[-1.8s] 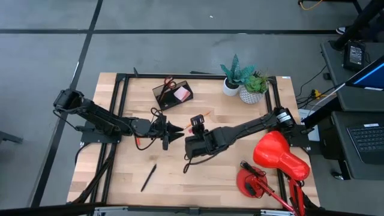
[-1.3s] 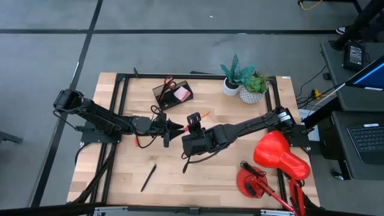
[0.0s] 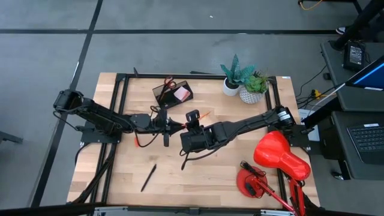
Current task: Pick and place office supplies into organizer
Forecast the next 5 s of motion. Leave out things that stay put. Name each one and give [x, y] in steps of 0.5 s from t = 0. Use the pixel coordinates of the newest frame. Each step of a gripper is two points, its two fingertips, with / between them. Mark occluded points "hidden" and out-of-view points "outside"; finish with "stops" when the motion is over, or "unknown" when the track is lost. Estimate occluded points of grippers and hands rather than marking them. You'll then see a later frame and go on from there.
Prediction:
pink highlighter: [187, 124] [187, 123] [187, 121] [184, 118] [177, 114] [171, 109] [167, 105] [167, 104] [166, 102] [167, 105] [168, 105]
robot's left gripper: [185, 126]/[185, 127] [185, 127]/[185, 127] [185, 121]/[185, 122] [184, 119]/[184, 119] [175, 115]/[175, 115] [171, 112]/[171, 112] [166, 107]/[166, 107] [165, 104]/[165, 105] stops
robot's right gripper: [187, 126]/[186, 124] [187, 127]/[186, 123] [192, 126]/[191, 118] [204, 120]/[205, 115] [203, 122]/[203, 122] [199, 126]/[199, 126] [202, 126]/[202, 126] [198, 123]/[198, 122] [196, 118]/[196, 118] stops

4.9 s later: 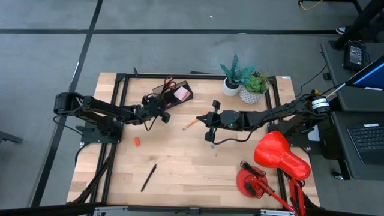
robot's left gripper: [165, 103]/[168, 105] [172, 113]/[172, 116] [173, 128]/[173, 129] [172, 136]/[172, 136] [174, 129]/[173, 129] [171, 121]/[171, 121] stops
robot's right gripper: [196, 118]/[196, 118] [196, 120]/[196, 120] [196, 122]/[196, 122] [196, 127]/[196, 127] [201, 121]/[201, 121] [198, 119]/[198, 119] [199, 123]/[198, 118] [200, 121]/[199, 115] [201, 120]/[200, 115] [202, 122]/[201, 118] [202, 121]/[202, 120]

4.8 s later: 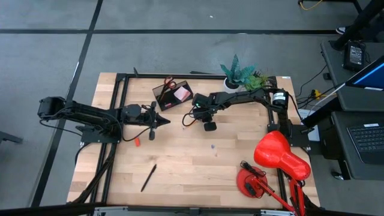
orange pencil: [197, 120] [198, 119] [198, 119] [198, 119] [198, 119] [198, 119] [198, 119] [198, 118] [198, 118] [197, 116] [195, 111]

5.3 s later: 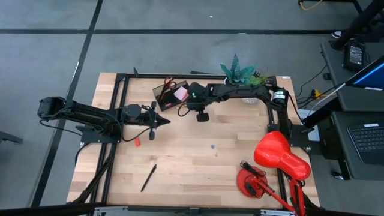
robot's right gripper: [192, 109]/[192, 109] [192, 108]/[191, 105] [191, 104]/[190, 100] stops

